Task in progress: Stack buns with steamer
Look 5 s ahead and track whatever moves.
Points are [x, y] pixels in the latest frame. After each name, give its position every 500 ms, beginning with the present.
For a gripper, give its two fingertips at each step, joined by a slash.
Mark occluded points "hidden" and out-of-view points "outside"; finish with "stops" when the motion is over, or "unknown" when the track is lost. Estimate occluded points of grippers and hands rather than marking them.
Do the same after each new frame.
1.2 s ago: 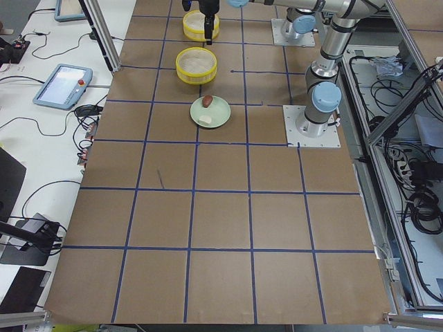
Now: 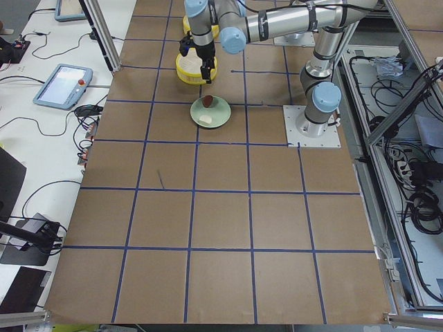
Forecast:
white bun: [205, 119] [205, 119] [205, 119] [202, 108] [196, 88] [191, 70] [190, 64] [190, 64] hidden hidden hidden
yellow steamer tray: [201, 25] [201, 25] [201, 25] [201, 24] [200, 24] [200, 22] [195, 15] [192, 17] [190, 30] [189, 45] [190, 50]
left gripper: [208, 83]/[205, 78] [207, 100]/[204, 94] [206, 116]/[203, 109] [203, 113]/[199, 106] [198, 92]/[194, 86] [193, 72]/[189, 67] [192, 67]/[188, 62] [192, 67]/[188, 62] [197, 81]/[194, 75] [203, 96]/[202, 91] [205, 102]/[204, 96]
right gripper: outside outside outside outside outside [201, 13]/[201, 9] [197, 4]/[197, 2] [195, 7]/[195, 3] [195, 19]/[195, 16] [196, 33]/[196, 30] [197, 38]/[197, 34]

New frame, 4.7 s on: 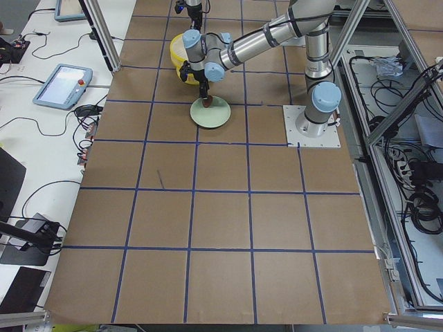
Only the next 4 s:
yellow steamer tray: [189, 50] [190, 51] [192, 51] [193, 53] [195, 55] [196, 57] stops
left gripper: [205, 101]/[204, 95] [205, 102]/[204, 96] [205, 103]/[204, 97] [203, 95]/[202, 90] [199, 80]/[197, 75] [195, 65]/[193, 60] [193, 59]/[190, 54] stops

